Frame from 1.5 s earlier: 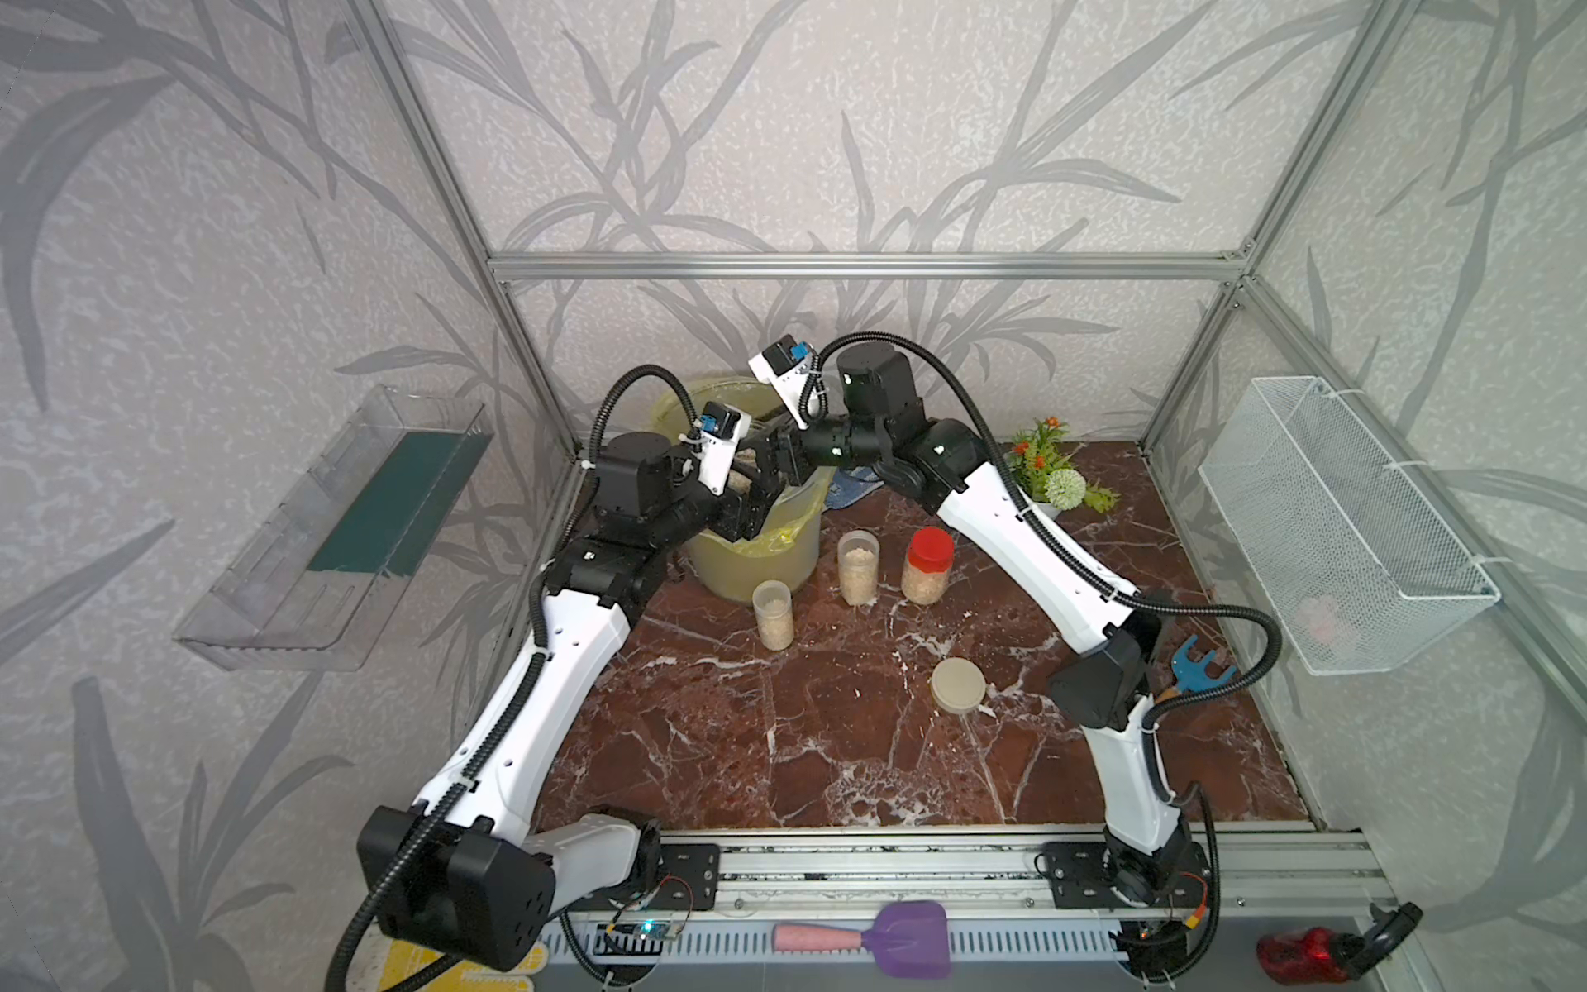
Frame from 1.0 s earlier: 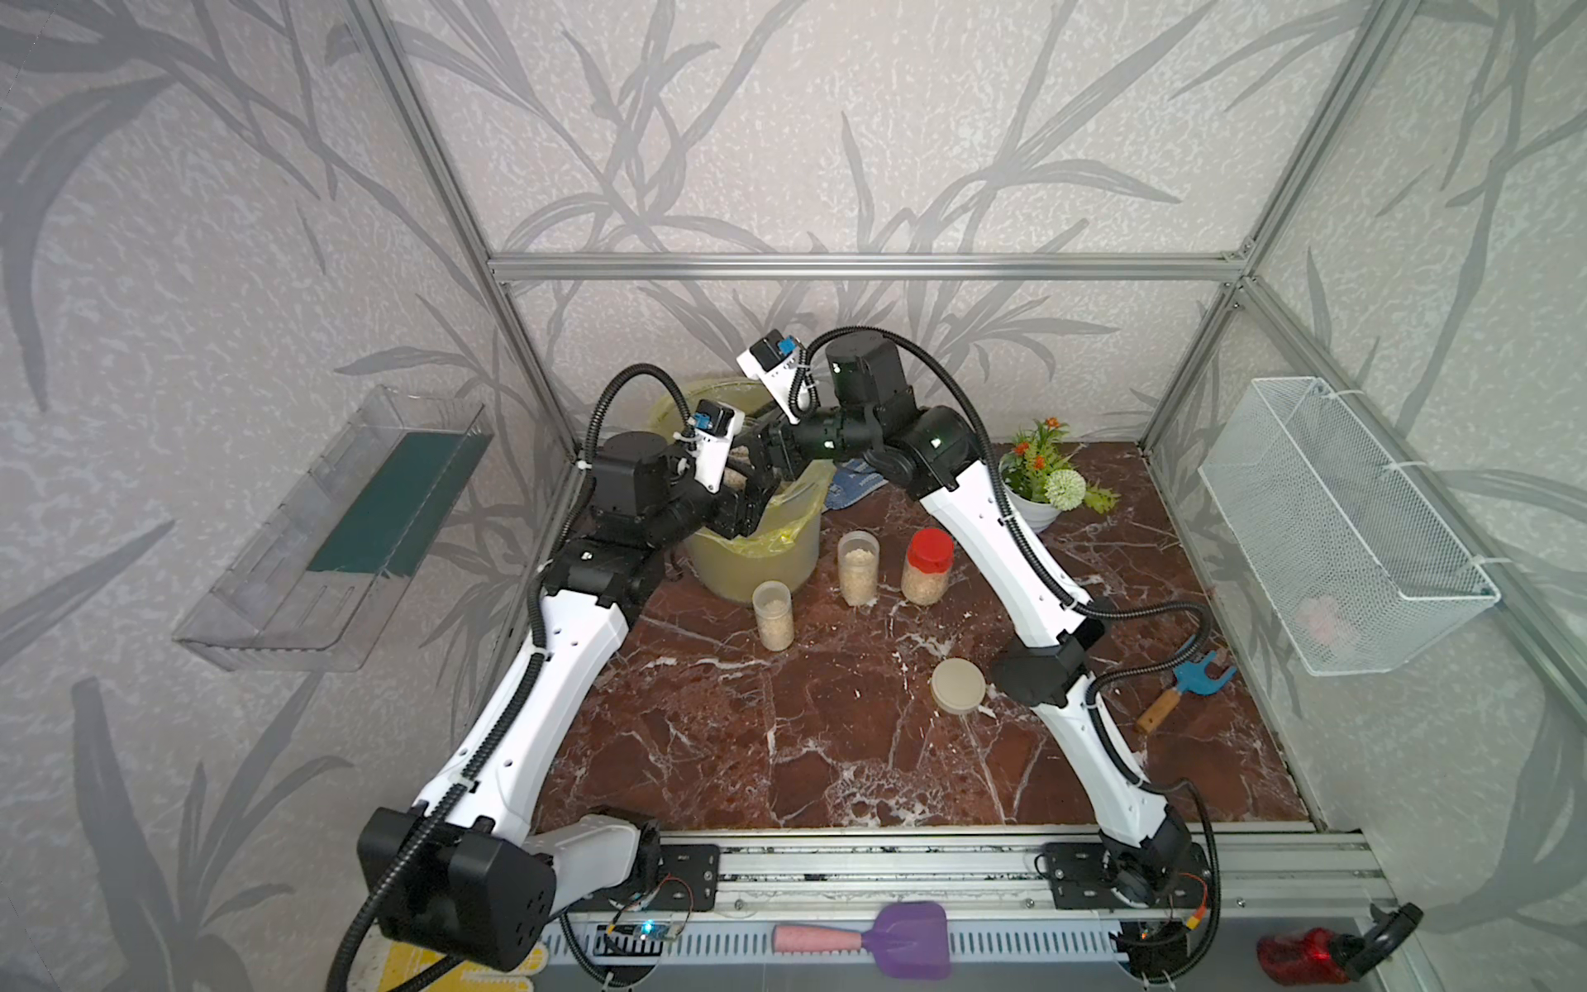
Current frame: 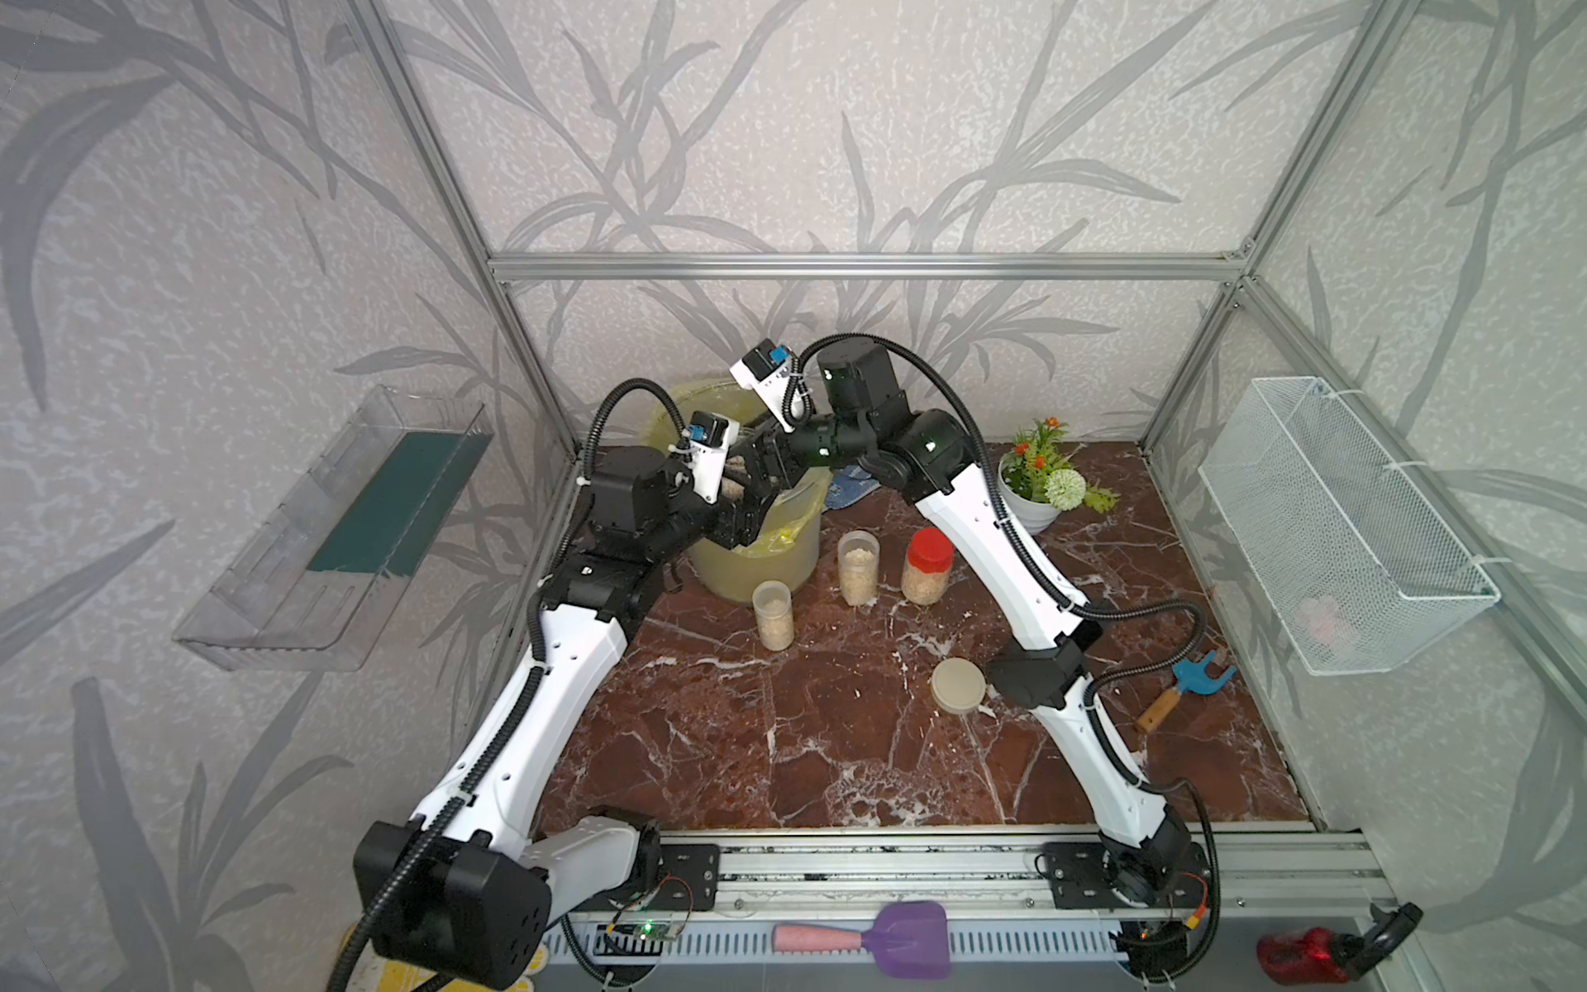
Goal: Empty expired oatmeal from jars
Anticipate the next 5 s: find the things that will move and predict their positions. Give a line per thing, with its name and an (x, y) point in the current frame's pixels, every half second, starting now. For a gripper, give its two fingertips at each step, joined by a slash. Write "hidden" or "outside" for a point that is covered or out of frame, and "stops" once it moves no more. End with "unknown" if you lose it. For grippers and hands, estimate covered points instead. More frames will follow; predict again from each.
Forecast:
wide clear oatmeal jar: (737, 484) (735, 485) (734, 486) (734, 486) (738, 489) (751, 495) (764, 502) stops
robot's left gripper: (734, 466)/(780, 489) (726, 460)/(784, 490) (726, 459)/(782, 488) (730, 463)/(778, 488) (732, 465)/(779, 490) (746, 479)/(789, 508) (762, 482)/(800, 519) stops
robot's right gripper: (714, 463)/(743, 431) (712, 463)/(741, 434) (711, 462)/(740, 435) (711, 463)/(740, 435) (715, 465)/(742, 438) (738, 482)/(760, 456) (762, 490)/(781, 463) (770, 506)/(788, 474) (754, 505)/(775, 473) stops

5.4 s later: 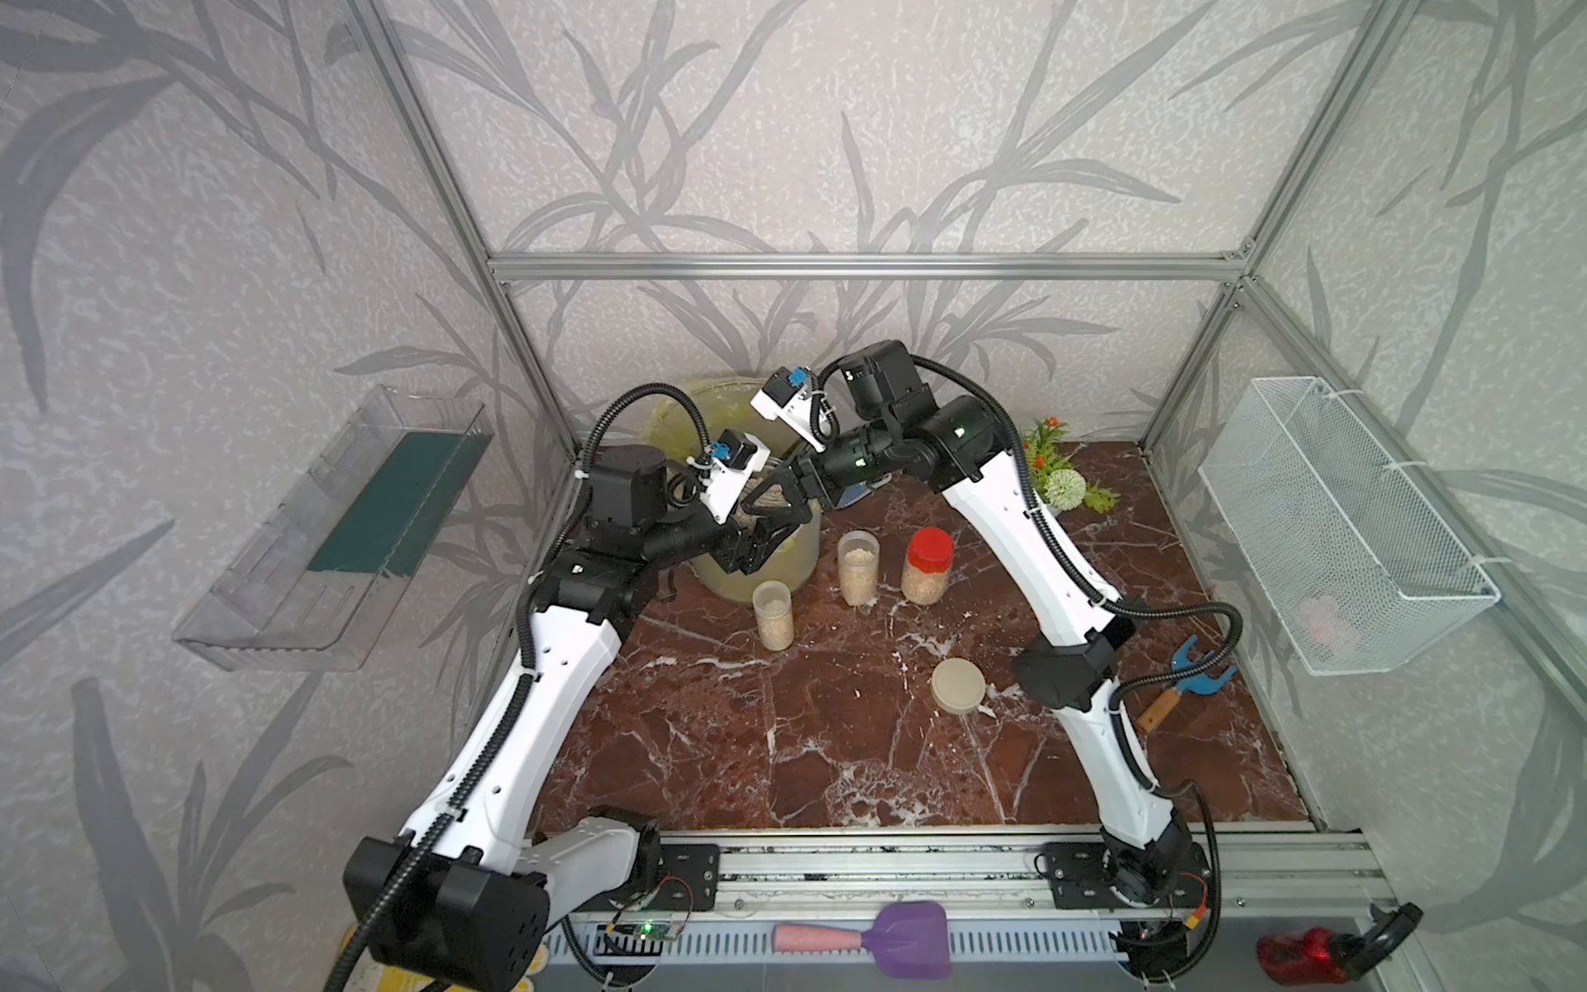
wide clear oatmeal jar: (761, 503) (754, 496) (749, 486) (746, 463) (744, 440) (741, 417) (731, 422) (725, 424) (721, 422) stops
robot's left gripper: (763, 483)/(800, 522) (749, 462)/(800, 510) (739, 457)/(793, 502) (717, 454)/(777, 491) (695, 469)/(751, 453) (697, 468)/(720, 417) (709, 459)/(705, 398) (732, 449)/(712, 389) (729, 444)/(696, 391) (730, 433)/(693, 385) (714, 430)/(675, 385)
robot's right gripper: (749, 507)/(768, 476) (744, 488)/(767, 458) (742, 470)/(770, 447) (752, 408)/(786, 397) (746, 389)/(780, 390) (740, 387)/(773, 397) (718, 388)/(752, 401) (716, 386)/(749, 403) (715, 379)/(746, 399) stops

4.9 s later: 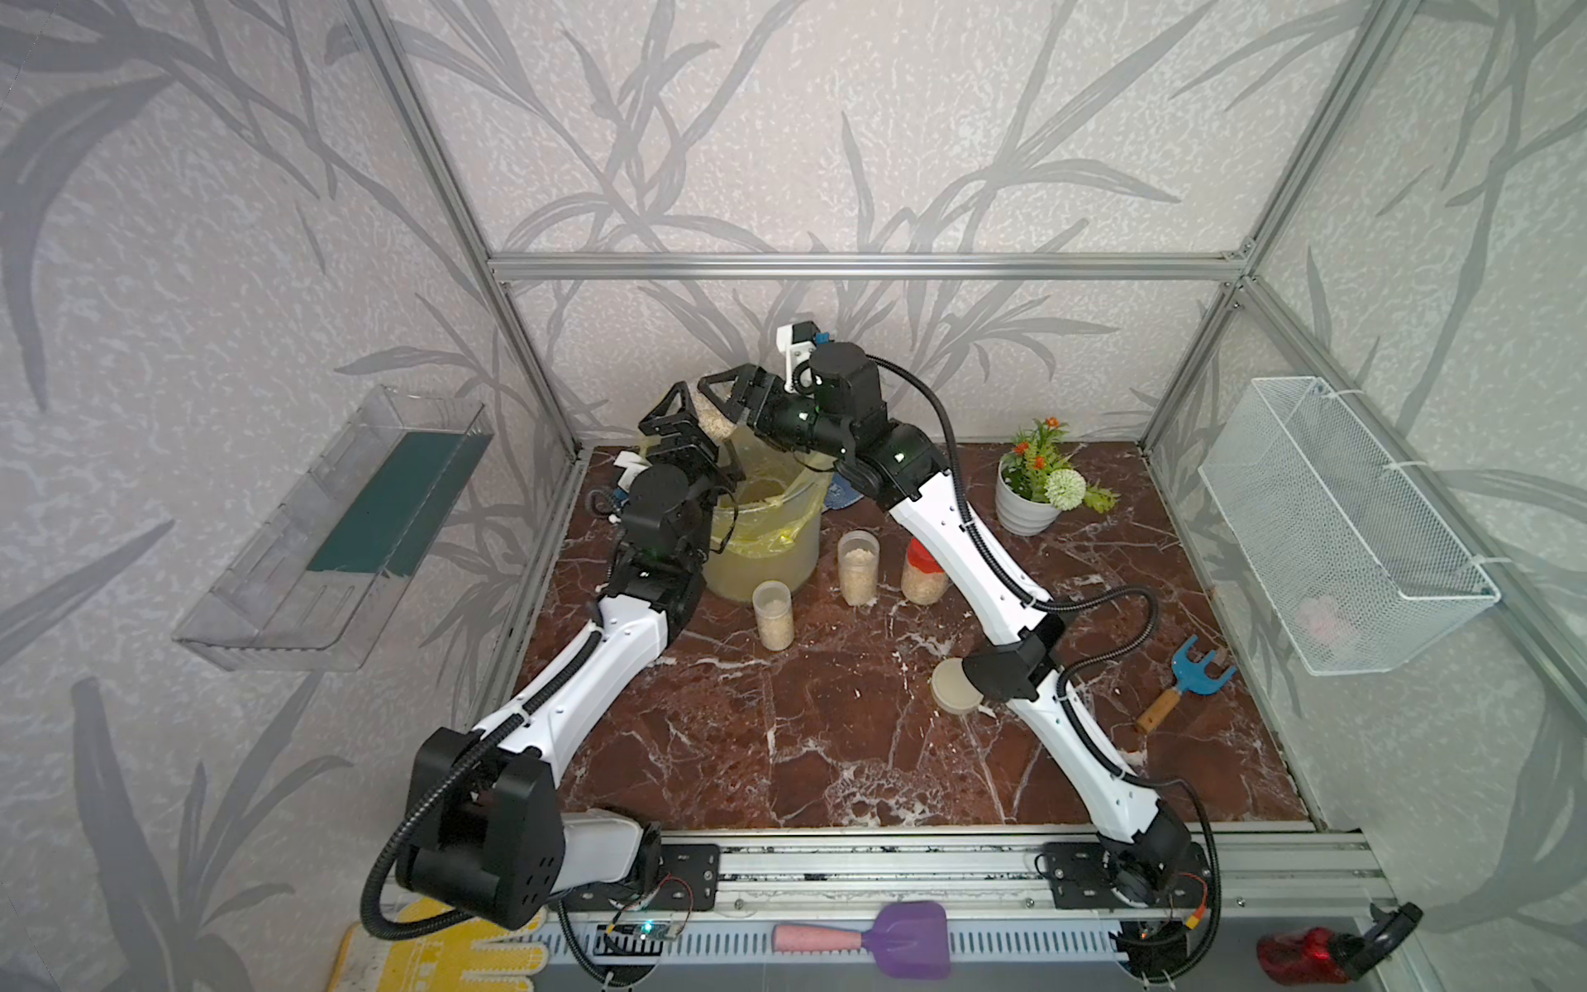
robot's left gripper: (717, 430)/(678, 385) (713, 423)/(674, 380) (715, 408)/(676, 366) stops
robot's right gripper: (706, 382)/(735, 403) (703, 384)/(732, 405) (700, 384)/(728, 405) (697, 384)/(725, 406) (696, 384)/(724, 405) (697, 382)/(723, 403) (698, 380)/(725, 402) (699, 381)/(726, 403) (702, 379)/(732, 403) (703, 390)/(739, 417) (718, 404)/(760, 425)

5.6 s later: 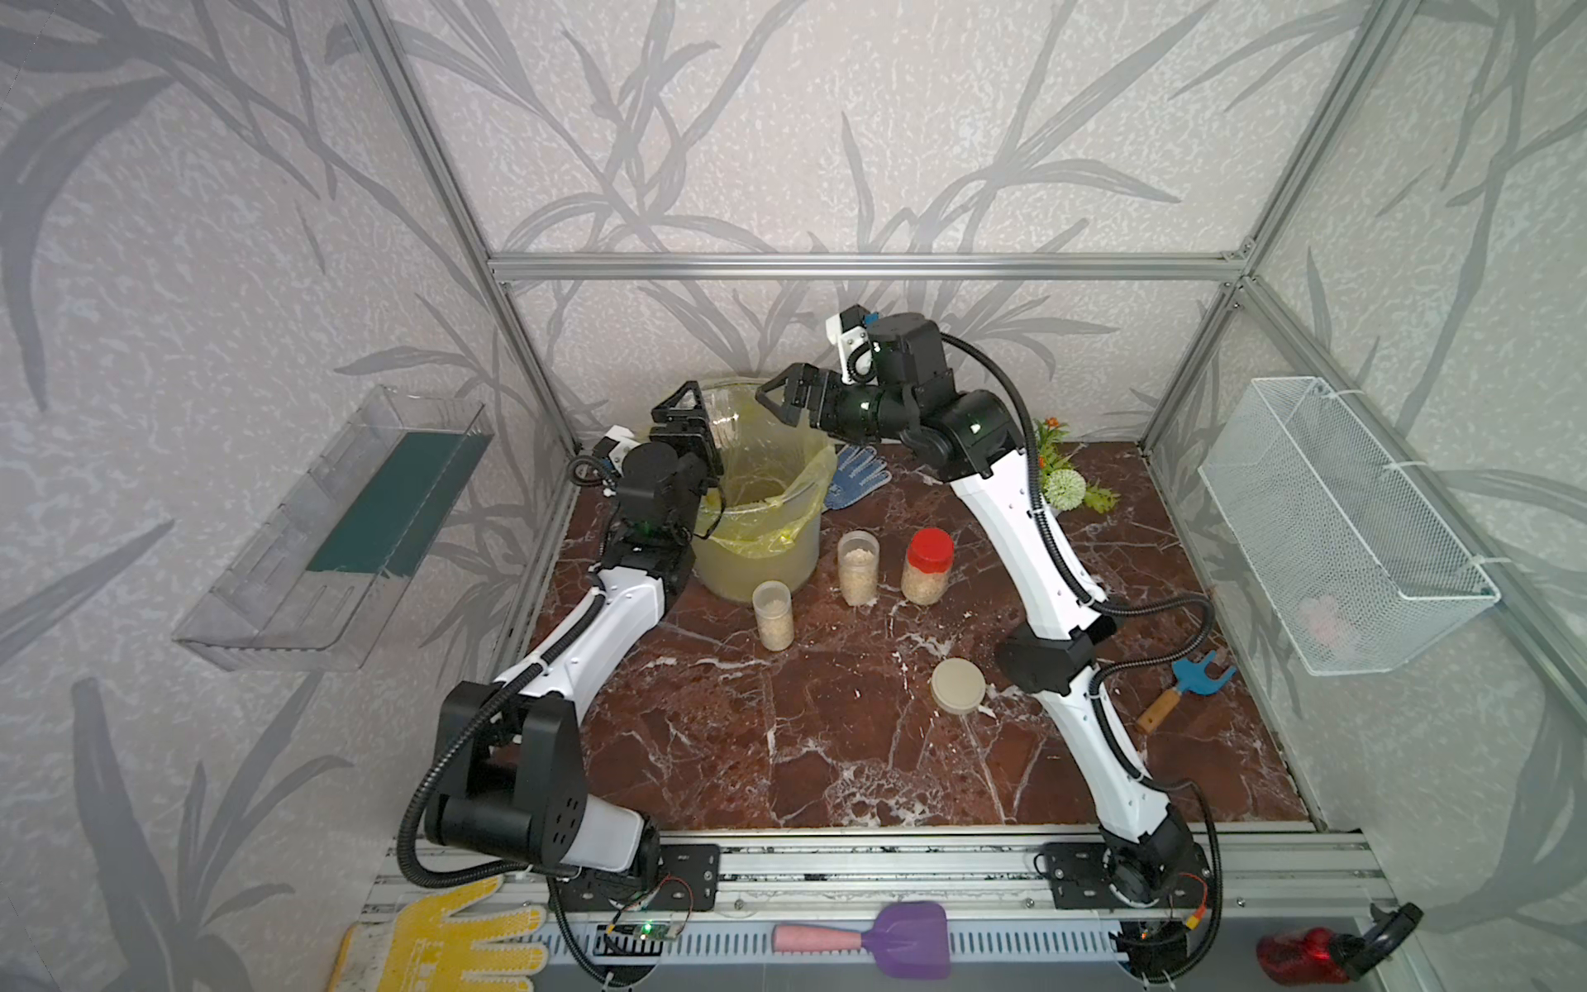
wide clear oatmeal jar: (704, 424) (705, 416) (713, 417) (722, 423) (729, 427) (746, 429) (729, 436) (734, 433) (746, 427) (744, 414) (796, 456)
robot's left gripper: (705, 423)/(692, 383) (699, 429)/(702, 386) (697, 433)/(718, 393) (701, 411)/(738, 383) (712, 407)/(760, 401) (722, 402)/(773, 408) (705, 417)/(754, 416) (707, 407)/(758, 409) (721, 411)/(767, 394) (723, 413)/(747, 370) (777, 462)/(789, 416)
robot's right gripper: (767, 390)/(812, 406) (820, 422)/(873, 424) (876, 486)/(932, 482) (905, 513)/(959, 507) (906, 514)/(960, 504) (906, 513)/(960, 503) (895, 512)/(947, 502) (888, 507)/(937, 497) (874, 502)/(920, 498) (867, 477)/(899, 492) (871, 473)/(885, 488)

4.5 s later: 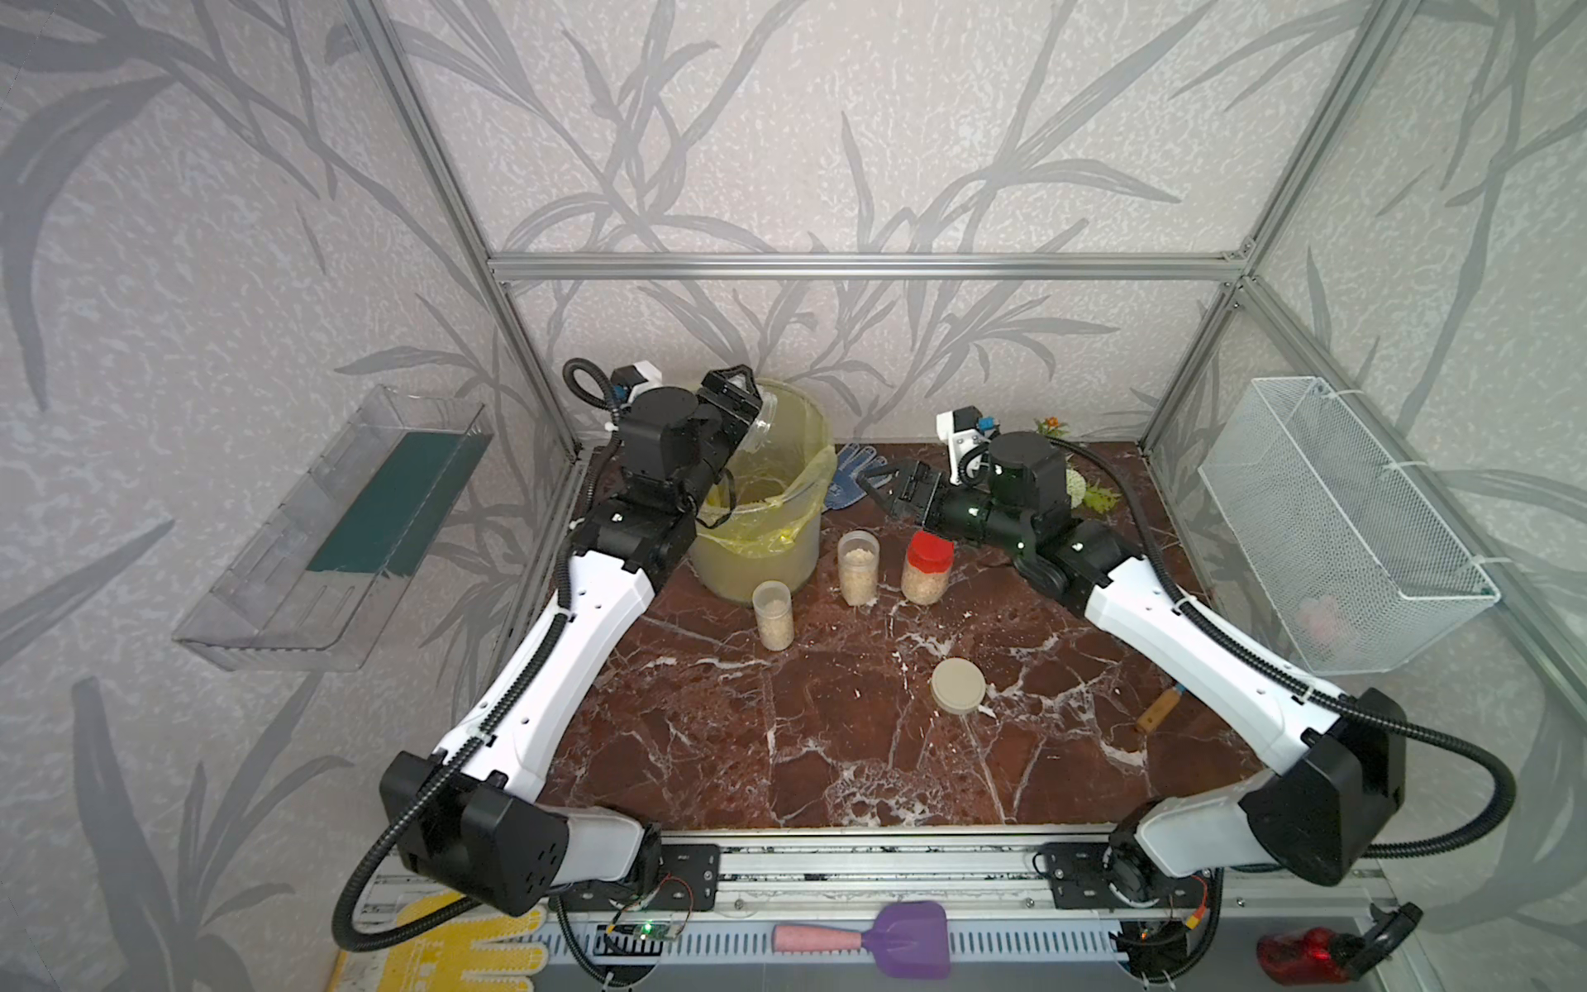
wide clear oatmeal jar: (744, 414) (796, 456) (816, 481) (822, 493) (829, 500) (834, 506) (835, 504) (836, 501) (872, 543) (917, 596) (924, 632)
robot's left gripper: (723, 413)/(747, 370) (777, 462)/(789, 416) (811, 487)/(818, 443) (809, 497)/(814, 452) (815, 502)/(821, 457) (818, 511)/(827, 469) (823, 508)/(834, 467) (824, 503)/(834, 462) (828, 513)/(850, 462) (780, 572)/(811, 525) (725, 666)/(762, 624)
robot's right gripper: (867, 477)/(899, 492) (871, 473)/(885, 488) (891, 486)/(898, 496) (874, 500)/(881, 508) (874, 498)/(880, 507) (857, 493)/(861, 506) (853, 479)/(853, 492) (852, 479)/(851, 483) (873, 495)/(874, 497) (924, 557)/(926, 558) (913, 612)/(916, 613)

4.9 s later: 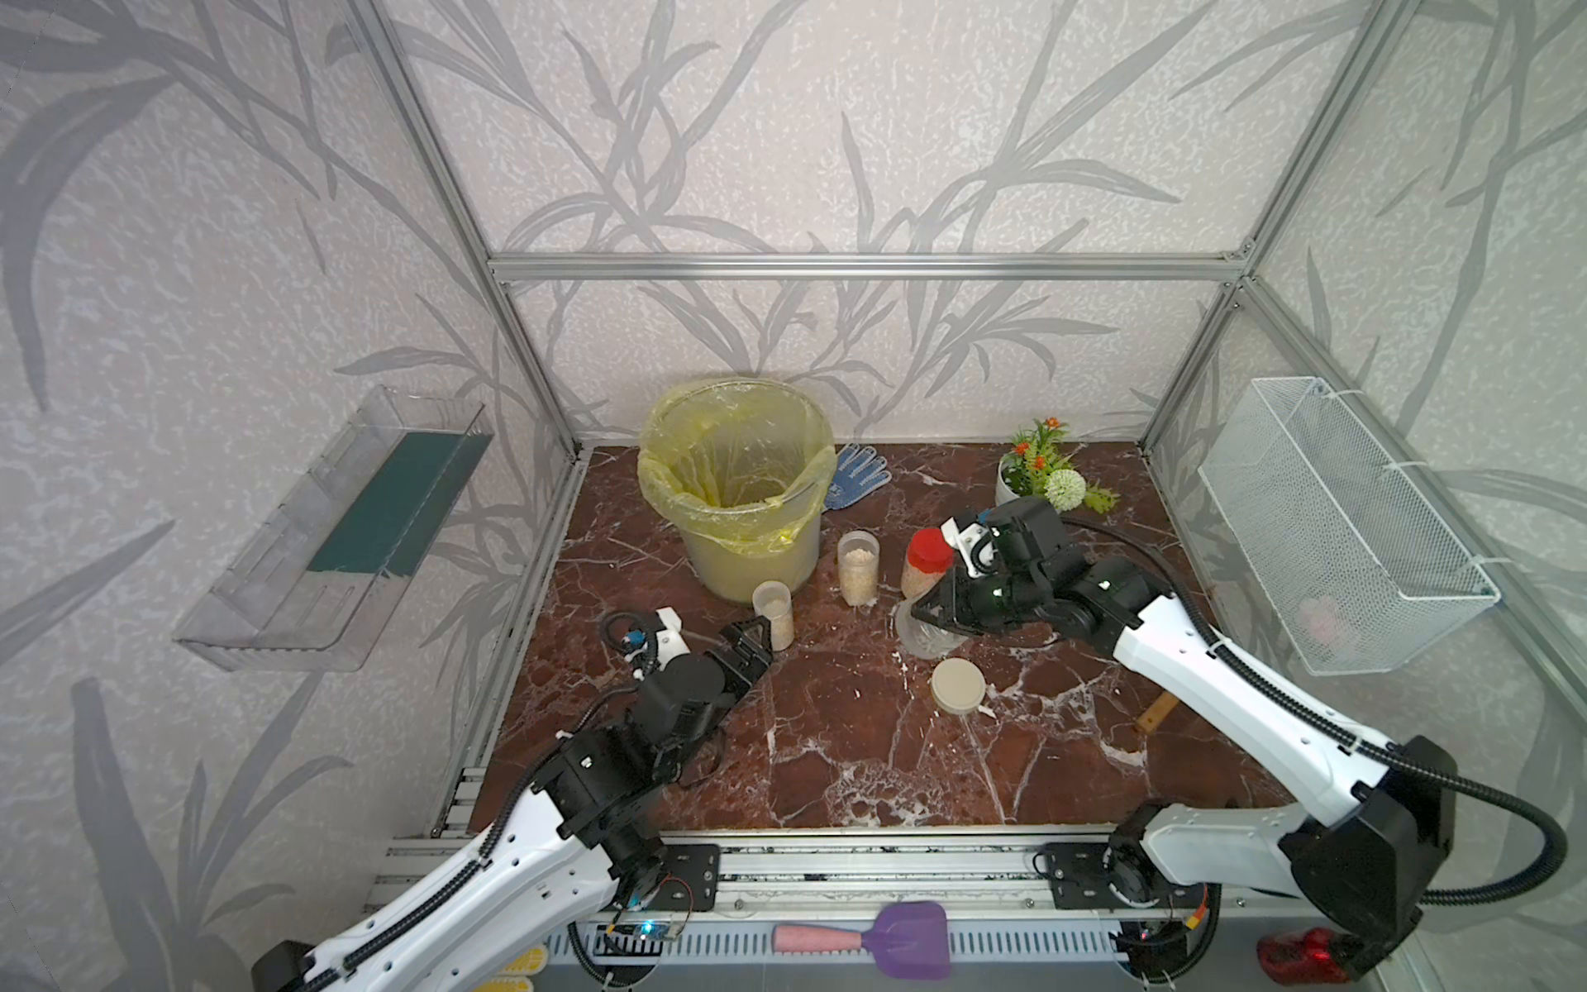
wide clear oatmeal jar: (927, 627) (913, 652) (895, 650) (897, 656) stops
robot's left gripper: (730, 665)/(767, 621) (723, 672)/(769, 635) (722, 674)/(770, 637) (723, 676)/(773, 640) (722, 676)/(773, 640) (721, 674)/(772, 639) (699, 674)/(754, 639) (680, 671)/(739, 633) (653, 682)/(712, 644) (638, 680)/(696, 646) (638, 678)/(698, 646)
robot's right gripper: (915, 608)/(918, 609) (893, 644)/(896, 644) (866, 647)/(870, 646) (867, 652)/(871, 651) (874, 659)/(877, 658) (866, 663)/(886, 658) (863, 656)/(902, 645) (822, 637)/(857, 615) (760, 639)/(798, 606) (739, 618)/(776, 590) (738, 610)/(765, 590)

